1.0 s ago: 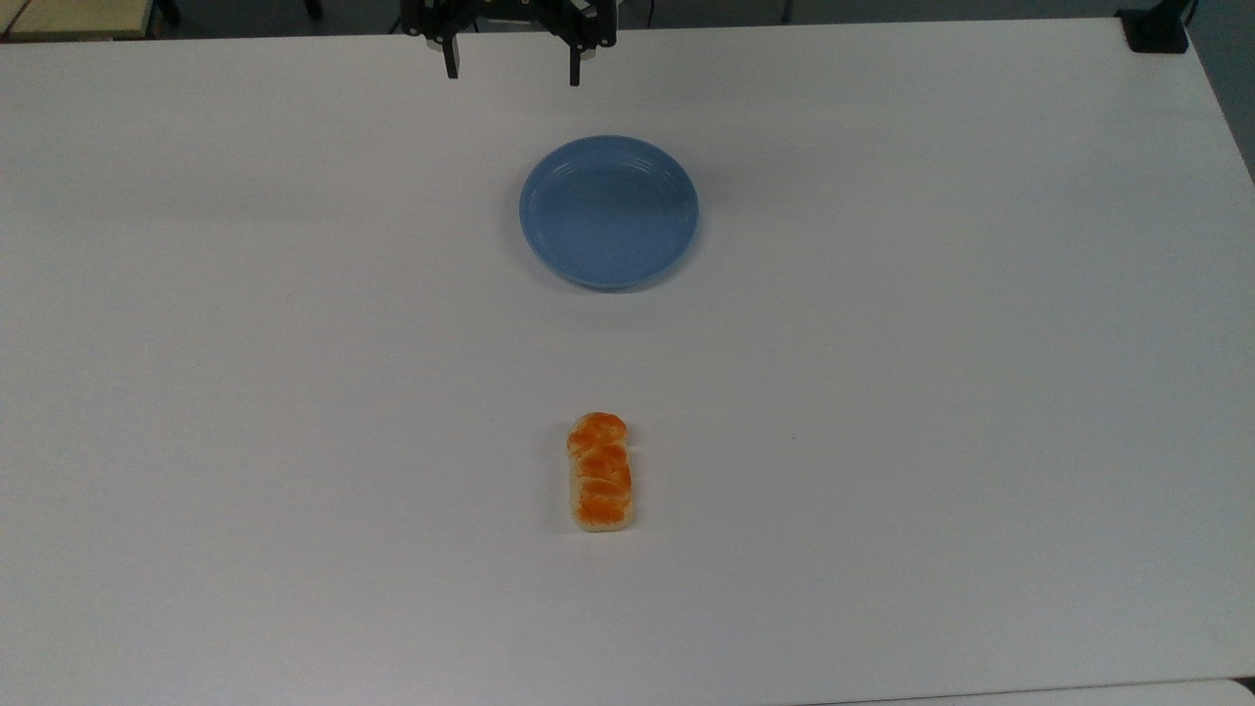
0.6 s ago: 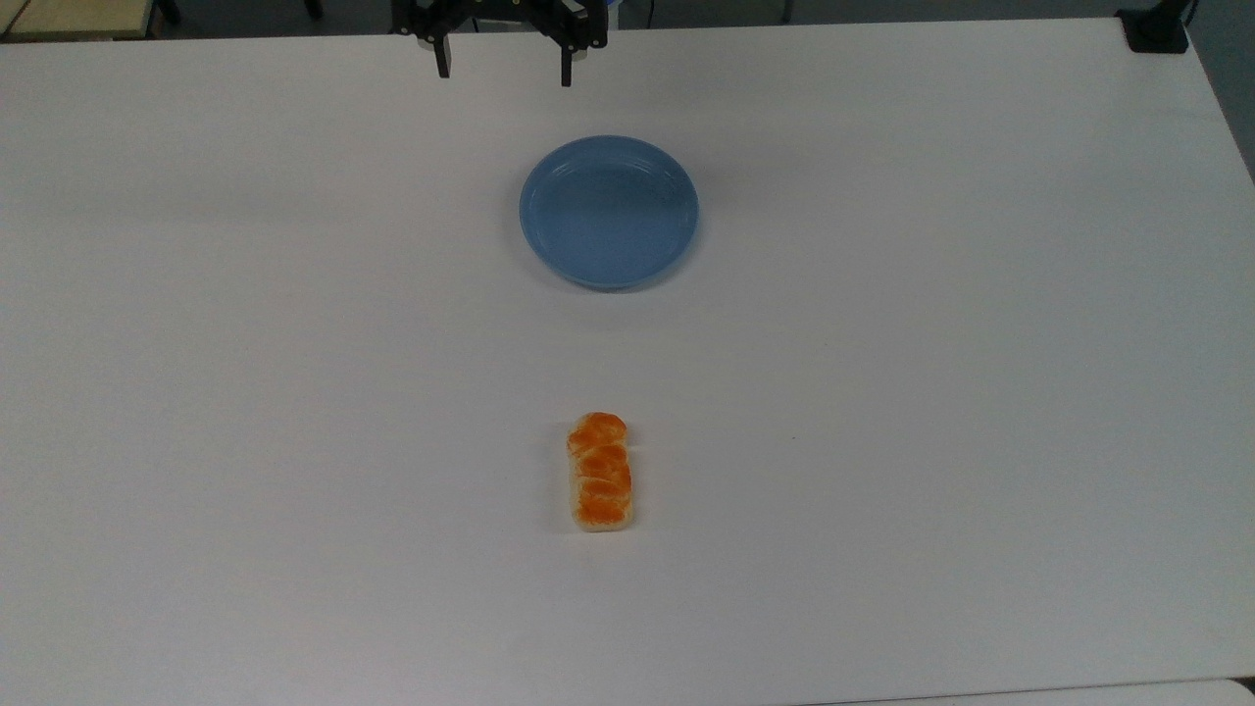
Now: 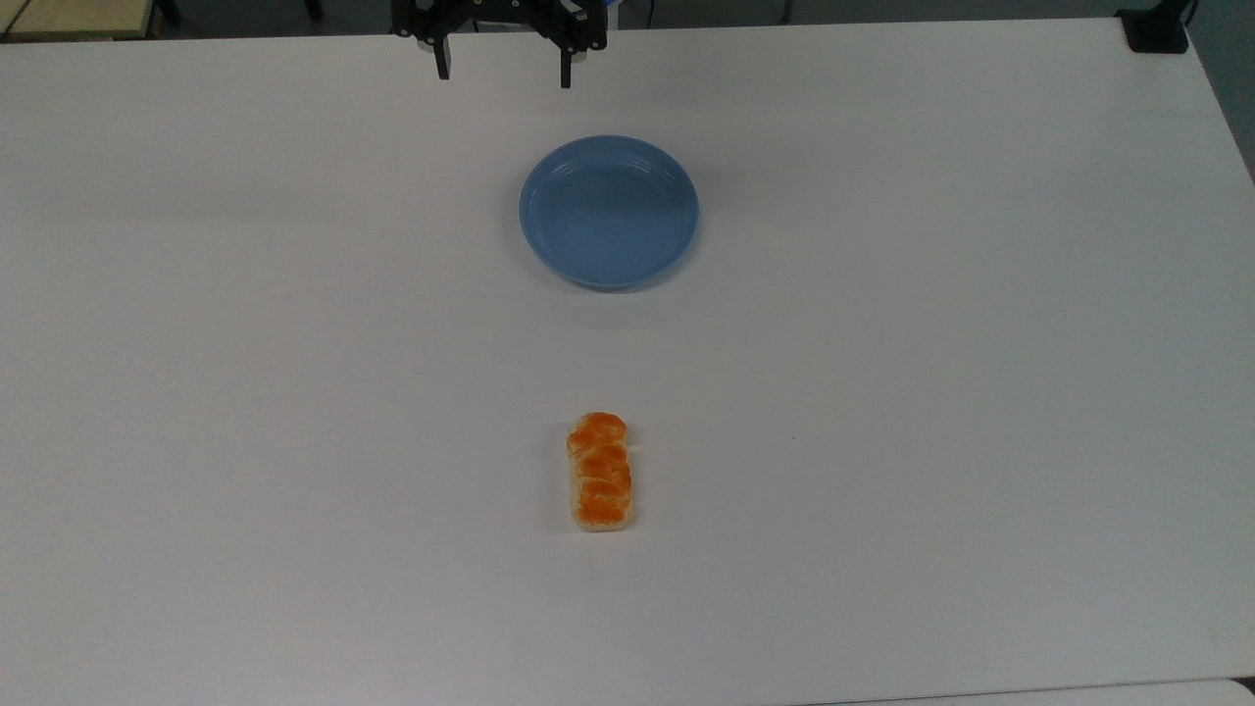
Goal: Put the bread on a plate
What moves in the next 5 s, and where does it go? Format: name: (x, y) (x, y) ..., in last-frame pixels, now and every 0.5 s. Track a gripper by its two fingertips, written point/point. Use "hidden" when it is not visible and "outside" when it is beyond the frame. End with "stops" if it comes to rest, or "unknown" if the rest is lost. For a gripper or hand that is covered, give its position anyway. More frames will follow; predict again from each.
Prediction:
orange-topped bread roll: (600, 473) (600, 473) (600, 473) (600, 473) (600, 473) (606, 474) (599, 425) (587, 289) (605, 218) (613, 205) (614, 204)
black two-finger gripper: (445, 78)/(567, 86) (447, 111)/(567, 121) (459, 227)/(574, 233) (507, 361)/(613, 363) (543, 436)/(642, 440) (570, 476)/(646, 482) (566, 438)/(630, 441) (555, 303)/(617, 302) (577, 227)/(635, 222) (575, 214)/(649, 207) (549, 176)/(642, 171)

